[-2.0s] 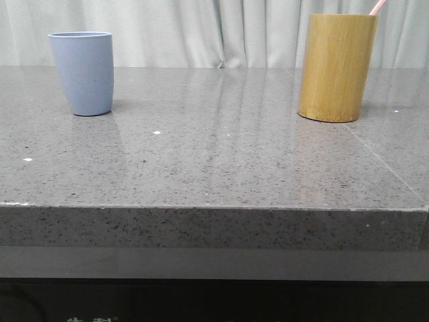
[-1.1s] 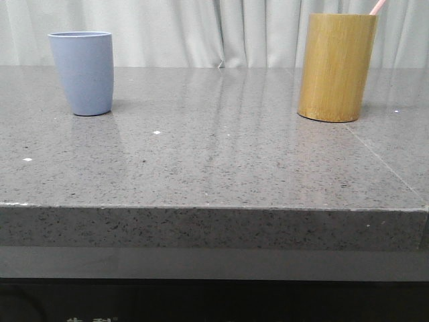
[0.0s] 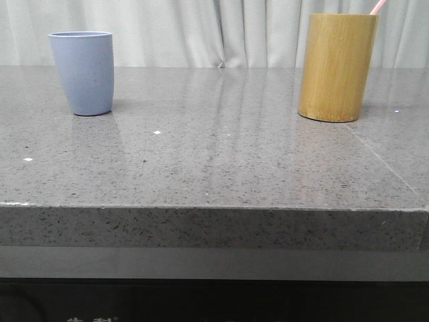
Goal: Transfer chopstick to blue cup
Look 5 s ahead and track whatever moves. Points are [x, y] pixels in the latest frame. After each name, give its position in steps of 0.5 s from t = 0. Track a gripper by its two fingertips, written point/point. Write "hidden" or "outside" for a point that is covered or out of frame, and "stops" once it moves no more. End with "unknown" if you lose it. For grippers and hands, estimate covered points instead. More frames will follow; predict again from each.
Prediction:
blue cup: [84, 71] [84, 71] [84, 71] [84, 71] [84, 71] [84, 71] [94, 66] [150, 59] [207, 70] [201, 71] [198, 76]
black gripper: outside outside outside outside [29, 25]/[78, 29] [43, 47]/[73, 49] [65, 48]/[79, 48] [125, 40]/[135, 40] [183, 50]/[195, 50] [176, 51]/[192, 51] [170, 43]/[200, 44]

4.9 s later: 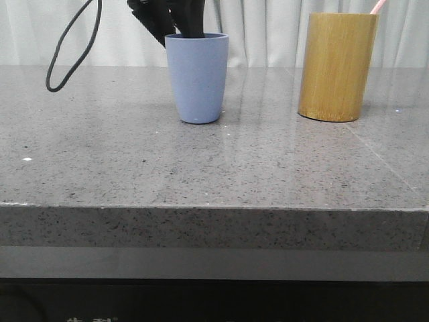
pink chopstick: [359, 35] [359, 35] [359, 35] [359, 35] [359, 35] [361, 31] [362, 28] [349, 11] hidden hidden [207, 19]
black gripper: [171, 53]/[199, 54] [166, 6]/[201, 7] outside outside outside outside outside outside outside outside outside

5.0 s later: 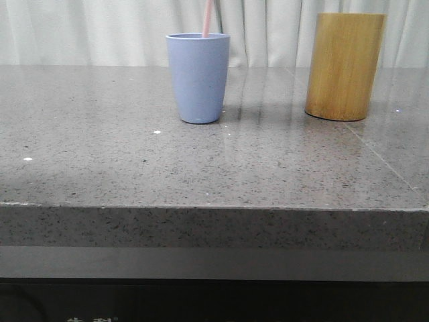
pink chopstick: [207, 19] [210, 29] [212, 40] stops

